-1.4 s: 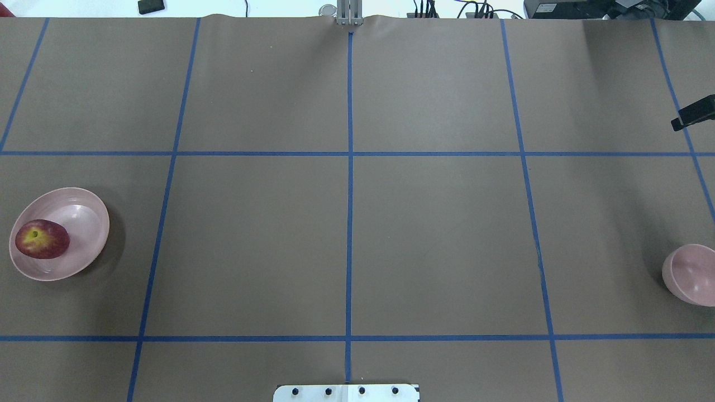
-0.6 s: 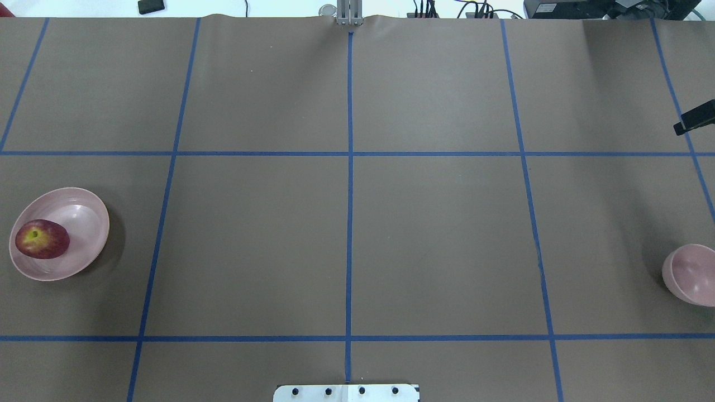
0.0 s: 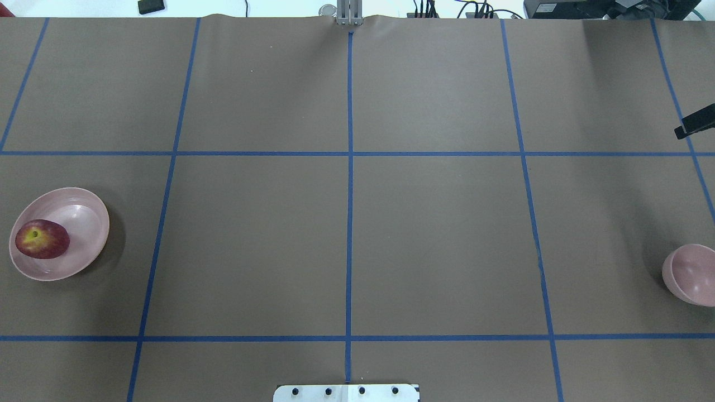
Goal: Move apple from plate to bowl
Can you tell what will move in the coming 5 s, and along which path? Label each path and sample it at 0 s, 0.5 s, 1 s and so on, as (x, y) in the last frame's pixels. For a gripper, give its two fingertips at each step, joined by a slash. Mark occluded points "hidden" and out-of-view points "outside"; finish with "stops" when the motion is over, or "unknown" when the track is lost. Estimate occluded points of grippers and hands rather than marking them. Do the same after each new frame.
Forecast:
pink bowl: (695, 275) (695, 275) (695, 275) (695, 275) (695, 275) (695, 275) (695, 275) (695, 275) (695, 275) (690, 275) (679, 269)
robot's right gripper: (683, 132)/outside (688, 141)/outside (691, 146)/outside (709, 179)/outside (709, 223)/outside (697, 240)/outside (701, 246)/outside (702, 256)/outside (700, 266)/outside (705, 271)/outside (704, 264)/(706, 264)

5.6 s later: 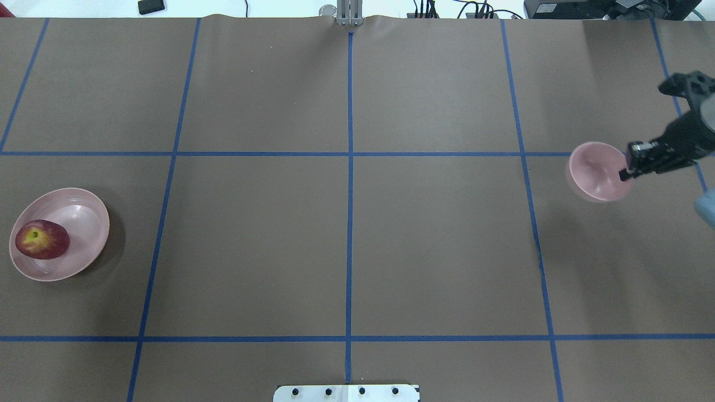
pink bowl: (599, 172) (474, 134) (382, 118) (352, 130) (346, 138) (347, 140) stops
robot's left gripper: outside outside outside outside outside outside outside/(20, 155) (1, 200)/(46, 200) (17, 225)/(61, 225) (15, 231)/(59, 232) (19, 239)/(64, 241)
robot's right gripper: (629, 180)/(631, 180) (513, 138)/(515, 138) (403, 123)/(405, 124) (373, 141)/(375, 142) (369, 147)/(378, 150) (365, 128)/(394, 140) (478, 95)/(517, 112) (647, 161)/(690, 164) (683, 182)/outside stops

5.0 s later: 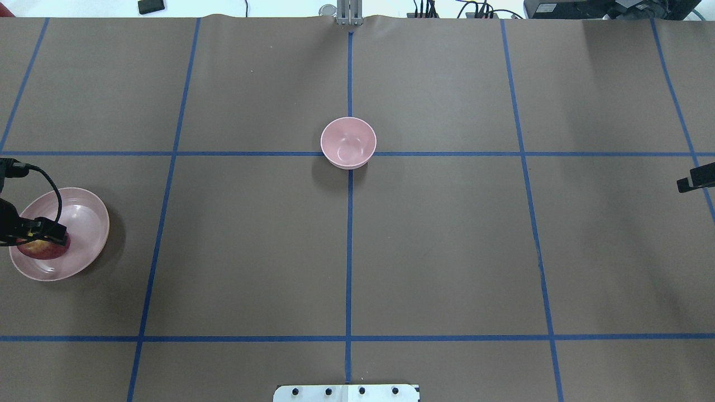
red apple: (42, 239) (43, 240) (52, 239) (118, 206) (212, 162) (311, 120) (356, 112) (357, 125) (348, 132) (345, 137) (347, 141)
robot's left gripper: (19, 240)/(64, 241) (20, 242)/(64, 243) (34, 241)/(70, 242) (92, 214)/(129, 212) (196, 162)/(236, 156) (299, 116)/(337, 108) (340, 116)/(374, 107) (338, 131)/(371, 124) (329, 136)/(361, 130) (326, 137)/(362, 130) (310, 136)/(351, 128)

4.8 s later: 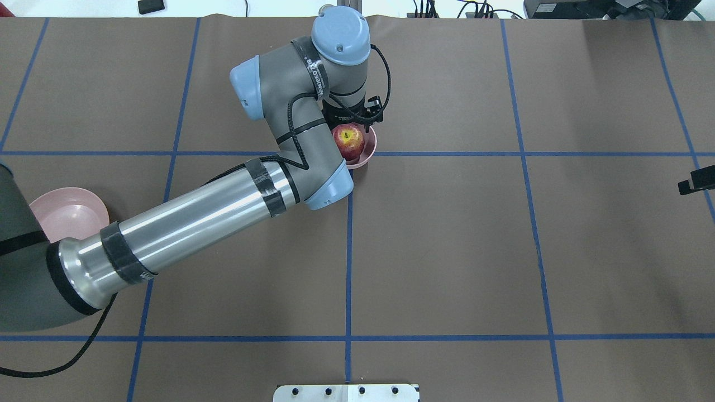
robot's left gripper: (324, 136)/(364, 129) (256, 140)/(300, 135) (103, 147)/(150, 151) outside/(12, 162) outside outside outside outside outside stops
robot's right gripper: (686, 187)/outside (686, 187)/outside (692, 184)/outside (705, 177)/outside outside outside outside outside outside stops

